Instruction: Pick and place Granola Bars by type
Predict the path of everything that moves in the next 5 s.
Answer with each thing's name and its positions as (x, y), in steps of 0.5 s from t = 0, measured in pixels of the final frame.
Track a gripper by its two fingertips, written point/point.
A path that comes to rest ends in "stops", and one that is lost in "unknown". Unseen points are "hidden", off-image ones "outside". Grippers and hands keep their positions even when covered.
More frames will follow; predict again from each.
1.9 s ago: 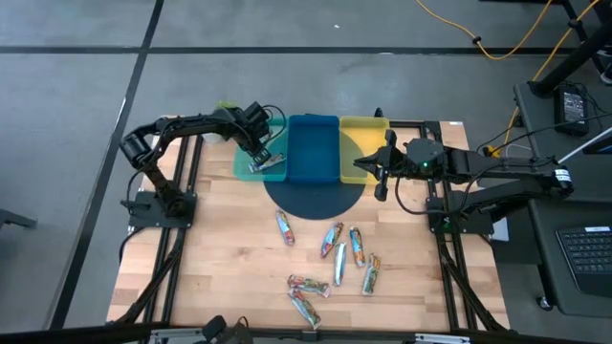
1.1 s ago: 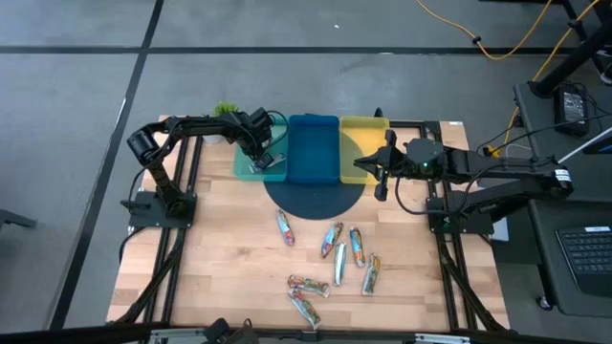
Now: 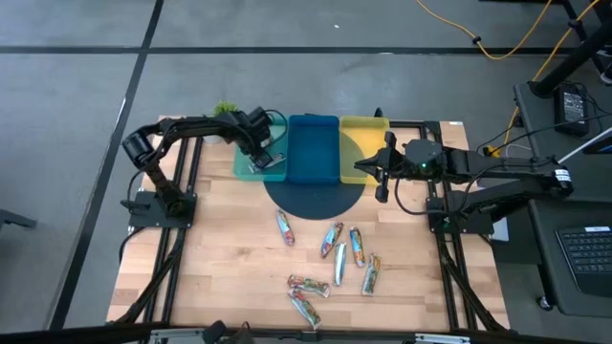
robot's left gripper: (257, 154)/(261, 158) (259, 142)/(264, 147) (262, 148)/(265, 155) (272, 166)/(272, 175) (274, 179)/(272, 189) (283, 182)/(281, 191) (287, 192)/(284, 200) (284, 205)/(277, 217) (287, 211)/(277, 223) (286, 217)/(276, 228) (281, 221)/(277, 226)

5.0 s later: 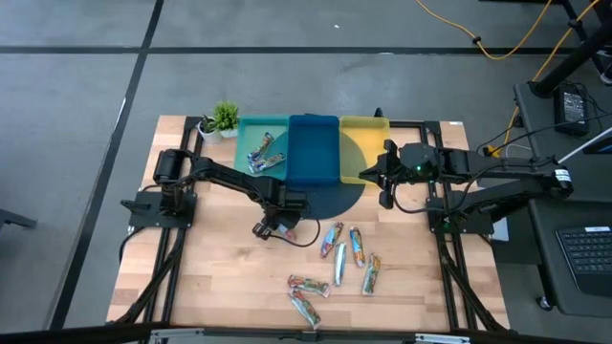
blue and red granola bar: (283, 227) (290, 203) (297, 179) (300, 152) (300, 150) (309, 129) (316, 126) (321, 133) (322, 142) (316, 153) (312, 163)
robot's left gripper: (281, 221)/(277, 226) (276, 218)/(275, 219) (289, 178)/(289, 180) (296, 152)/(296, 153) (296, 150)/(296, 151) (299, 129)/(300, 130) (307, 125)/(307, 127) (314, 138)/(315, 139) (316, 145)/(316, 146) (310, 156)/(310, 157) (305, 166)/(306, 167)

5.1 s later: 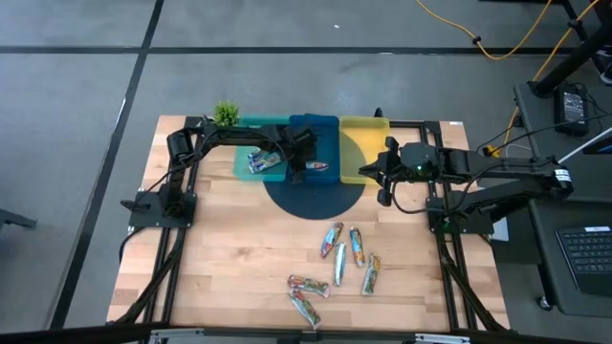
robot's left gripper: (305, 168)/(305, 169) (305, 168)/(305, 169) (306, 168)/(306, 169) (306, 166)/(306, 170) (310, 158)/(311, 162) (302, 171)/(301, 176) (301, 184)/(299, 189) (312, 215)/(310, 221) (320, 236)/(318, 243) (300, 260)/(299, 266) (304, 267)/(301, 280)

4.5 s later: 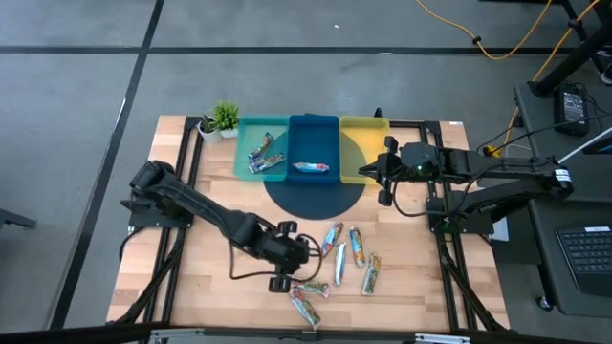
green and silver granola bar: (309, 286) (309, 286) (309, 286) (311, 286) (312, 285) (303, 283) (310, 279) (322, 268) (318, 226) (314, 184) (314, 158)
robot's left gripper: (300, 260)/(299, 266) (304, 267)/(301, 280) (307, 272)/(302, 287) (308, 277)/(302, 291) (307, 278)/(304, 288) (298, 287)/(297, 288) (306, 280)/(306, 280) (315, 273)/(315, 274) (312, 238)/(312, 239) (307, 187)/(307, 187) (303, 152)/(303, 153)

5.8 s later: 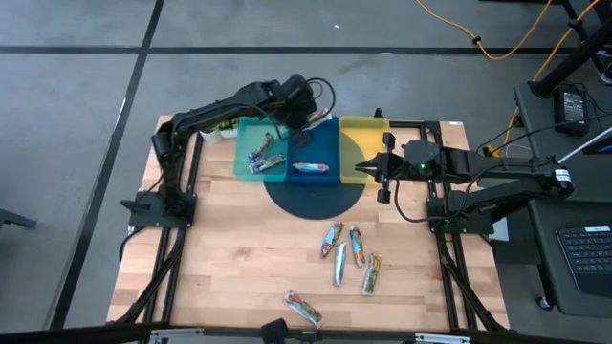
green and silver granola bar: (315, 120) (316, 130) (317, 139) (318, 148) (318, 149) (318, 150) stops
robot's left gripper: (307, 124)/(308, 125) (309, 134)/(309, 135) (312, 150)/(313, 150) (315, 151)/(315, 151) (315, 154)/(315, 154) (315, 153)/(315, 154) (312, 157)/(314, 160) (311, 160)/(312, 163) (311, 164)/(312, 166) (318, 179)/(318, 180) (308, 224)/(308, 226)

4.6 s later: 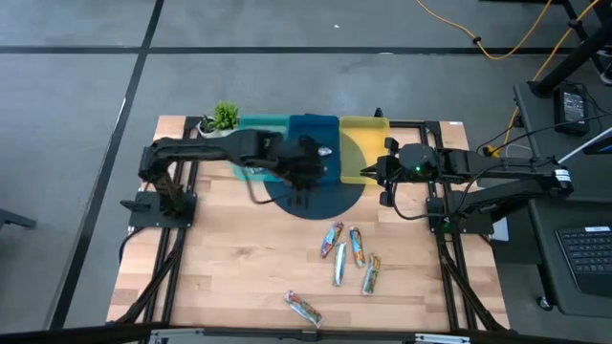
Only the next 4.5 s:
green and silver granola bar: (304, 309) (304, 309) (304, 309) (304, 309) (304, 309) (304, 309) (304, 309) (304, 307) (305, 289) (306, 275)
robot's left gripper: (317, 186)/(317, 188) (306, 232)/(305, 234) (302, 250)/(302, 252) (300, 278)/(299, 280) (299, 285)/(294, 297) (296, 292)/(289, 306) (294, 292)/(289, 304) (291, 299)/(290, 300) (294, 288)/(294, 290) (295, 262)/(295, 264)

